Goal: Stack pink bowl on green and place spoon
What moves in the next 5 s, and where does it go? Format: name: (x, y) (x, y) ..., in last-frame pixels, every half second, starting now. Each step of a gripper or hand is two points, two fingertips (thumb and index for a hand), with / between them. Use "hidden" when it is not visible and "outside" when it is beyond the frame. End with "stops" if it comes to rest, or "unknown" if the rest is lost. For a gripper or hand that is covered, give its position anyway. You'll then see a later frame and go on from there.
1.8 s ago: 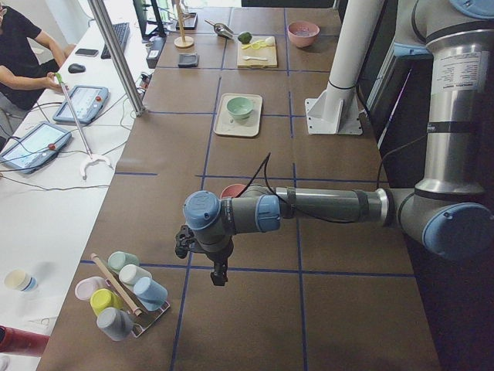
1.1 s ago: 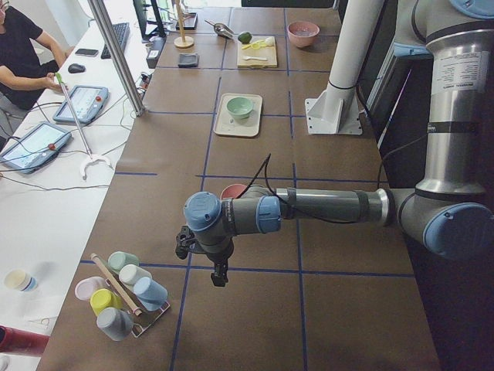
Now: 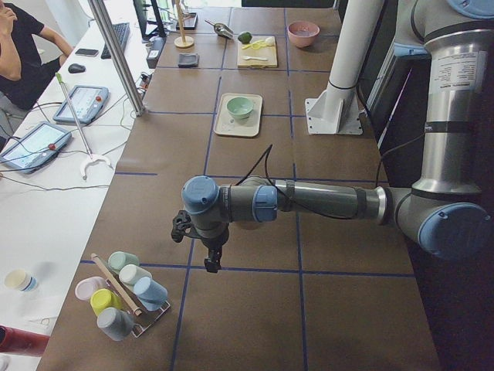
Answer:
small pink bowl: hidden hidden hidden (238, 199) (238, 199) (238, 199) (238, 199) (238, 199) (235, 178) (232, 147) (237, 114)
human hand on the left: (8, 11)/(15, 13) (8, 12)/(15, 11) (9, 13)/(14, 9) (29, 24)/(34, 21) (71, 47)/(78, 50) (76, 52)/(83, 56) (70, 53)/(77, 56) (65, 54)/(71, 56) stops
robot's left gripper: (218, 267)/(225, 240) (215, 244)/(225, 220) (223, 223)/(228, 201) (230, 216)/(233, 194) (233, 222)/(235, 201) (238, 224)/(238, 204) (237, 225)/(238, 205) (238, 219)/(238, 211) (241, 200)/(241, 199) (236, 161)/(236, 160) (241, 125)/(241, 124)

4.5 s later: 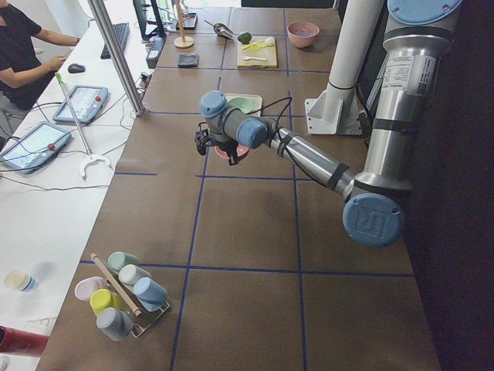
small pink bowl: (232, 148) (237, 115) (236, 104) (235, 98) (236, 101) (238, 103) stops
human hand on the left: (63, 56)/(69, 56) (63, 56)/(69, 54) (61, 66)/(65, 68) (59, 76)/(62, 81) outside outside outside outside outside outside outside
robot's left gripper: (237, 162)/(237, 161) (241, 125)/(241, 124) (241, 112)/(241, 111) (242, 108)/(241, 107) (242, 110)/(242, 109) (242, 111)/(242, 111) (243, 115)/(241, 108) (242, 116)/(237, 102) (241, 115)/(237, 100) (238, 122)/(238, 106) (233, 128)/(234, 112)
robot's right gripper: (244, 2)/outside (244, 2)/outside (243, 1)/outside (241, 3)/outside (241, 7)/(244, 3) (241, 8)/(244, 3) (241, 8)/(244, 3) (242, 10)/(245, 6) (243, 22)/(246, 17) (247, 40)/(251, 34) (251, 53)/(255, 46)

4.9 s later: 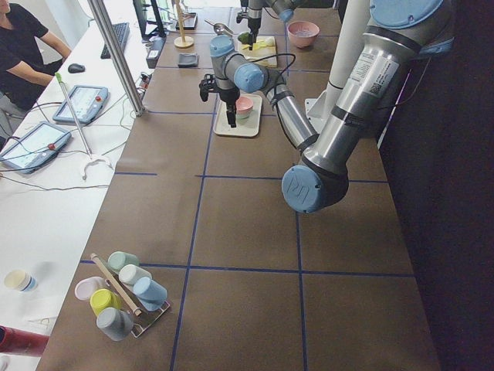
white spoon: (255, 58) (255, 58) (255, 58) (255, 58) (255, 57) (255, 56) (255, 54) (253, 50) (253, 66) (253, 82) (252, 92)
robot's left gripper: (234, 128)/(235, 111) (230, 133)/(231, 117) (227, 139)/(229, 122) (227, 139)/(229, 122) (226, 139)/(228, 123) (227, 141)/(229, 124) (227, 141)/(229, 125) (223, 162)/(231, 145) (216, 189)/(227, 170) (220, 213)/(234, 193) (220, 221)/(233, 201)
robot's right gripper: (251, 51)/(255, 44) (252, 57)/(255, 50) (252, 61)/(254, 53) (252, 61)/(254, 54) (252, 62)/(254, 55) (253, 60)/(253, 59) (253, 56)/(253, 55) (251, 53)/(251, 52) (254, 67)/(255, 66) (254, 86)/(254, 85) (249, 95)/(250, 94)

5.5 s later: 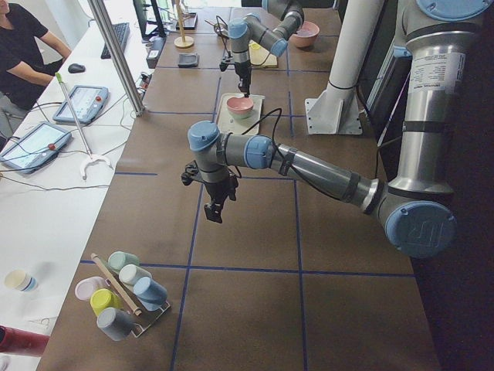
robot's left gripper: (220, 222)/(233, 201) (219, 222)/(232, 202) (217, 222)/(230, 202) (217, 223)/(230, 202) (217, 233)/(229, 212) (212, 258)/(224, 234) (215, 270)/(223, 243) (212, 270)/(219, 242) stops
robot's right gripper: (247, 98)/(248, 97) (243, 102)/(244, 101) (243, 103)/(244, 101) (241, 103)/(245, 96) (234, 87)/(239, 78) (227, 46)/(229, 39) (227, 14)/(225, 7) (235, 0)/outside outside (245, 1)/outside (248, 0)/outside

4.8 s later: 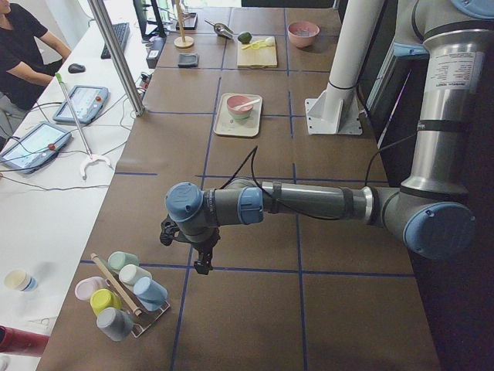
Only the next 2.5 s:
robot's left gripper: (210, 268)/(217, 240) (210, 269)/(217, 241) (210, 269)/(217, 242) (210, 270)/(217, 242) (214, 277)/(220, 248) (221, 287)/(225, 257)

